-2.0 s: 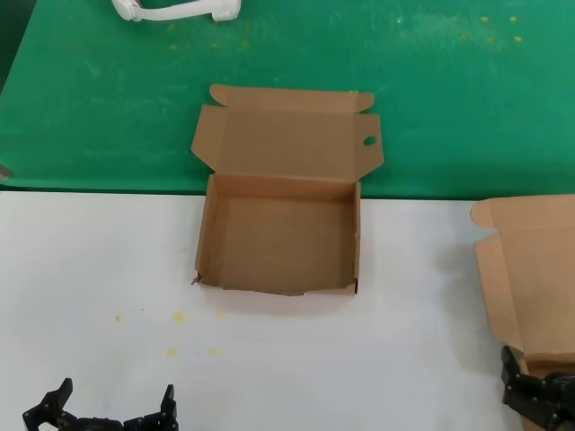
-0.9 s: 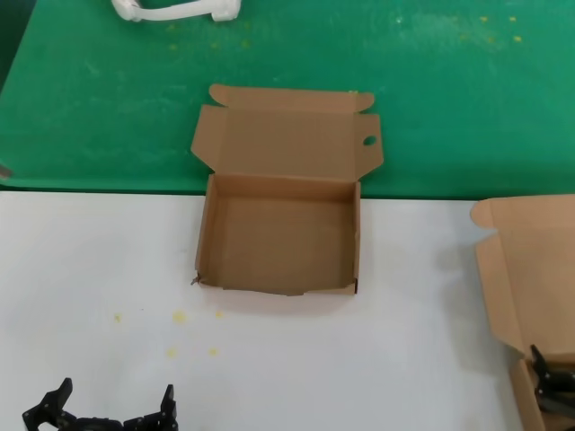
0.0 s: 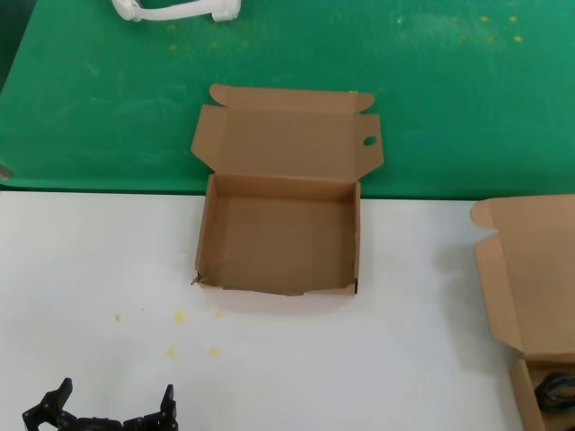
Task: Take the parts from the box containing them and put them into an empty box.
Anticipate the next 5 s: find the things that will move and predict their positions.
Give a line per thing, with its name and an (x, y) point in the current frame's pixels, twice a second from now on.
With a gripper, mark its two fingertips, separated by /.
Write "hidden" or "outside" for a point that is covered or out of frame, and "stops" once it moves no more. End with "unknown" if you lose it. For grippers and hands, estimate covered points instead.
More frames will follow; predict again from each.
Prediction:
large open cardboard box: (535, 309) (535, 309) (535, 309) (535, 309) (534, 304) (532, 299) (531, 295) stops
black coiled cable: (558, 392) (558, 392) (558, 392) (558, 392) (556, 385) (555, 377) (553, 371) stops

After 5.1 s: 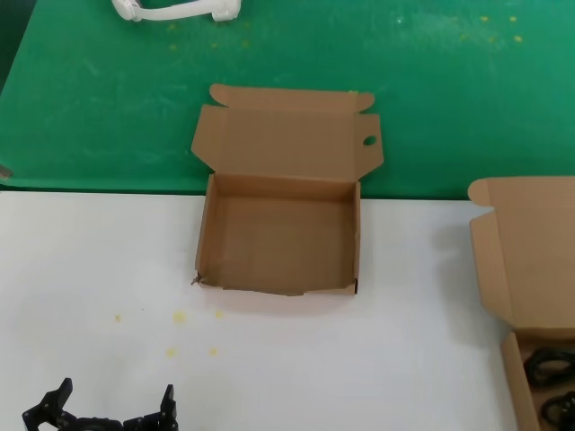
black bundled power cord with plug: (562, 411) (558, 375) (500, 283) (355, 240) (311, 220) (278, 208) (289, 227) stops
right gripper: outside outside (506, 286)/(509, 275) (350, 246)/(353, 234) (307, 225)/(310, 213) (277, 210)/(280, 192) (301, 217)/(299, 171) (371, 198)/(404, 128) (423, 198)/(500, 126) (434, 226)/(522, 161) (450, 256)/(546, 205)

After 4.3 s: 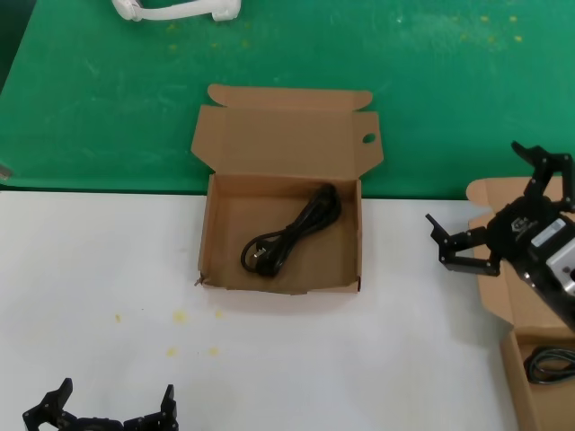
right gripper: (427, 215)/(513, 144) (444, 244)/(537, 188) (460, 274)/(560, 232) (482, 309)/(572, 283) (505, 345)/(573, 334) stops

